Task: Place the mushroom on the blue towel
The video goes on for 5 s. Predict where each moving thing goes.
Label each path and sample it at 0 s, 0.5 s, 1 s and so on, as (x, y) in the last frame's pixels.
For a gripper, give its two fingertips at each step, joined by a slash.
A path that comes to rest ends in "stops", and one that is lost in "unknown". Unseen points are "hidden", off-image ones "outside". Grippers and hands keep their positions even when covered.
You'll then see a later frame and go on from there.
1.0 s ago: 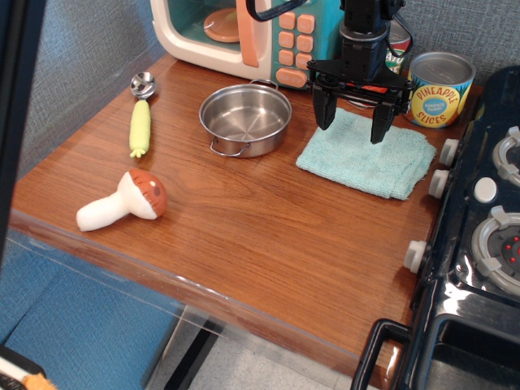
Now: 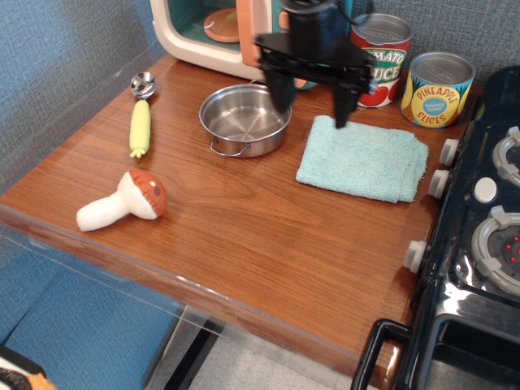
plush mushroom with brown cap: (127, 200) (127, 200) (127, 200) (127, 200) (124, 196) (150, 168) (223, 134) (320, 117) (355, 122) (369, 135) (369, 131)
black robot gripper: (282, 112)/(340, 127) (216, 143)/(269, 162) (149, 174)/(197, 196) (83, 205)/(125, 231) (79, 216)/(108, 233) (118, 189)/(143, 199) (197, 153)/(223, 159) (294, 139)/(316, 144) (328, 144)/(351, 149) (327, 138)/(376, 148) (332, 119)/(392, 134)

